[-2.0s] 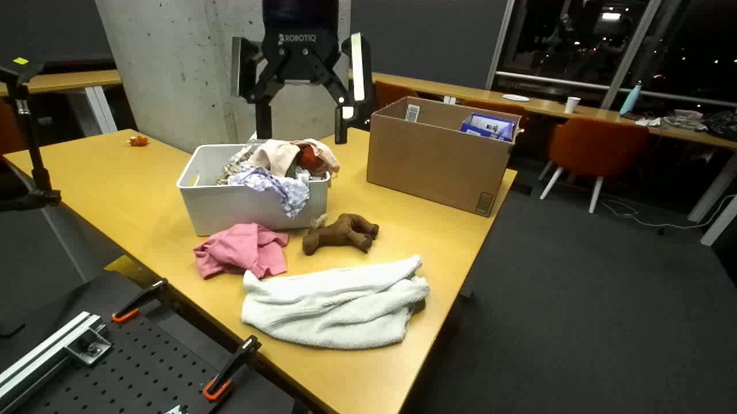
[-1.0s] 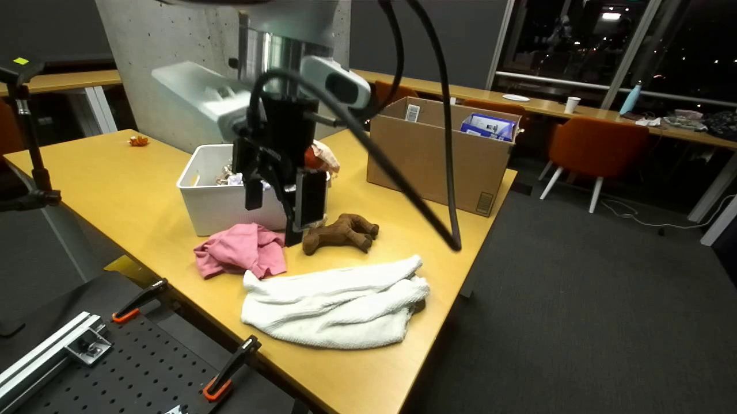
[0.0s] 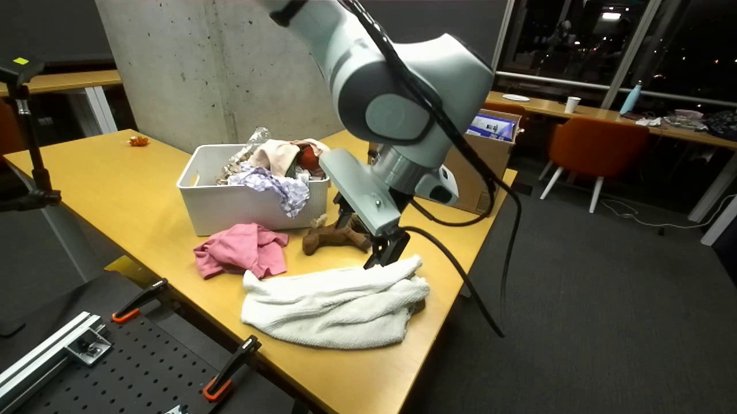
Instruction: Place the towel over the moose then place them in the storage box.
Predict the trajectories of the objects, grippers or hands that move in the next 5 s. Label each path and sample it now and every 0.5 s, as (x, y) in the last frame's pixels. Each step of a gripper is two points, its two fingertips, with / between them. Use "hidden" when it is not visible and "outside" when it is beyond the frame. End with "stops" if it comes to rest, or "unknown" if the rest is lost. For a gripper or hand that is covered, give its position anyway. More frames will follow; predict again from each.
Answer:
white towel: (334, 305) (334, 305) (334, 305) (334, 305) (334, 305) (334, 305) (334, 305) (334, 305) (341, 302) (366, 289) (391, 277)
gripper: (367, 266)/(341, 230) (366, 299)/(346, 258) (377, 296)/(360, 257) (377, 282)/(365, 253) (376, 269)/(365, 247) (383, 283)/(371, 261) (385, 288)/(374, 265) (381, 285)/(376, 274) (380, 281)/(379, 280) (408, 256)/(407, 255) (414, 206)/(413, 206)

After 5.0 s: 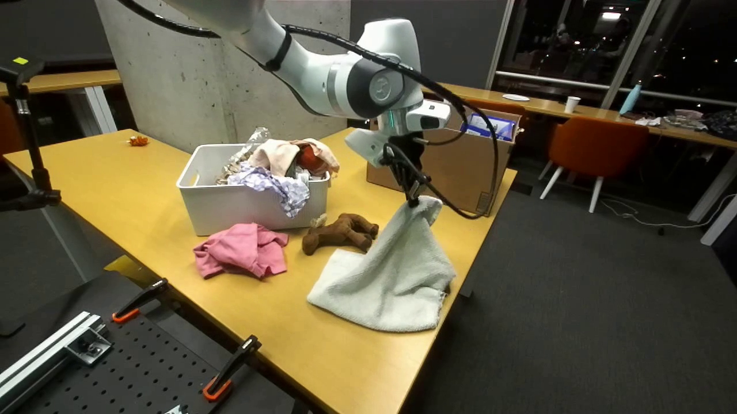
white towel: (391, 277) (368, 245) (359, 245) (359, 250) (359, 250) (359, 250) (359, 250) (361, 250) (364, 252) (367, 253) (382, 245)
brown plush moose: (342, 233) (342, 233) (342, 233) (342, 233) (342, 233) (342, 233) (342, 233) (343, 234) (343, 234) (344, 235) (362, 218)
gripper: (414, 206)/(413, 206) (368, 175)/(367, 175) (340, 179)/(339, 179) (339, 177)/(328, 173) (357, 191)/(336, 179) (387, 218)/(363, 204) (365, 217)/(343, 204) (355, 233)/(334, 220) (355, 234)/(342, 226) (353, 232)/(349, 229) (374, 217)/(370, 215)

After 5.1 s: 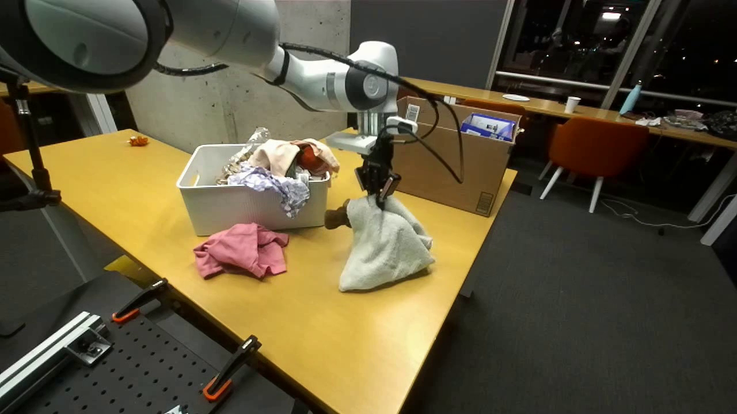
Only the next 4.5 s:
white towel: (385, 244) (385, 176) (322, 137) (274, 121) (247, 123) (222, 126) (231, 149) (258, 172) stops
brown plush moose: (365, 215) (352, 144) (285, 112) (234, 100) (206, 104) (181, 108) (209, 138) (252, 174) stops
gripper: (379, 211)/(374, 209) (370, 136)/(365, 136) (297, 93)/(292, 94) (243, 86)/(239, 88) (217, 91)/(212, 93) (189, 93)/(183, 94) (220, 125)/(213, 125) (266, 175)/(259, 175) (262, 172)/(253, 172) (268, 158)/(241, 160)

